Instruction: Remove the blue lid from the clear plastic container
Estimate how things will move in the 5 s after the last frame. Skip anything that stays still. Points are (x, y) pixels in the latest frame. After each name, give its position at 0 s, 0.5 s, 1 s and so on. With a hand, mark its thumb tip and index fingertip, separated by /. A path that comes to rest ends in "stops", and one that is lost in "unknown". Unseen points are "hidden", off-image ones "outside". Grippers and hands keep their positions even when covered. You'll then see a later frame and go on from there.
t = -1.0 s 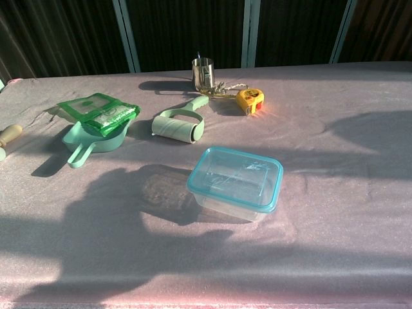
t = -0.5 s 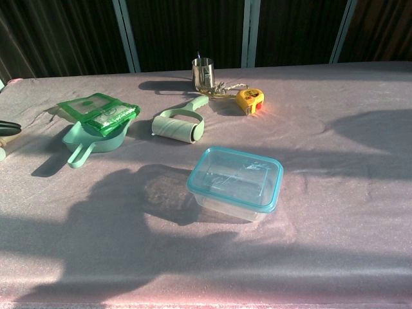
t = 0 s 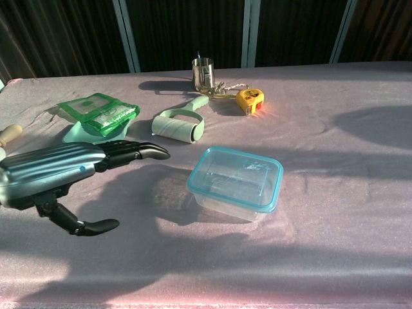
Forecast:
blue plastic lid: (236, 178) (236, 178) (238, 177) (241, 176) (243, 171) (243, 181) (243, 182) (245, 184) (243, 185) stops
clear plastic container: (234, 187) (234, 187) (237, 185) (239, 184) (241, 182) (242, 191) (241, 192) (244, 194) (241, 194) stops
left robot hand: (119, 223)/(170, 156) (191, 202)/(232, 145) (205, 199)/(243, 144) (215, 200)/(251, 147) (220, 201)/(254, 150) (219, 210)/(256, 155) (222, 217)/(249, 154) (224, 218)/(250, 154) (222, 219)/(250, 156) stops
right robot hand: outside outside outside outside outside outside (380, 214)/(320, 138) (299, 214)/(283, 195) (288, 216)/(278, 199) (285, 216)/(276, 200) (281, 215)/(272, 199)

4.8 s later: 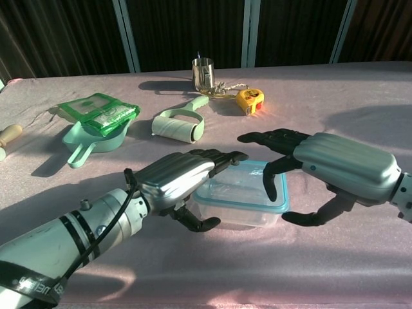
blue plastic lid: (241, 185) (239, 185) (241, 181) (241, 181) (241, 181) (244, 182) (248, 173) (257, 149) (293, 110) (323, 149) (315, 168)
clear plastic container: (240, 195) (239, 195) (240, 192) (240, 192) (241, 194) (243, 200) (245, 202) (245, 202) (238, 207) stops
left robot hand: (221, 220)/(248, 156) (220, 221)/(248, 158) (220, 220)/(249, 160) (220, 221)/(249, 161) (220, 222)/(250, 163) (220, 226)/(252, 166) (225, 225)/(258, 161) (219, 209)/(251, 141) (176, 175)/(206, 104) (117, 175)/(141, 106) (68, 182)/(88, 110)
right robot hand: (282, 216)/(273, 201) (279, 214)/(270, 197) (280, 207)/(275, 191) (282, 205)/(277, 190) (281, 198)/(276, 183) (277, 195)/(272, 183) (277, 185)/(278, 175) (283, 163)/(292, 154) (315, 124)/(328, 118) (333, 161)/(346, 156) (357, 201)/(305, 135)

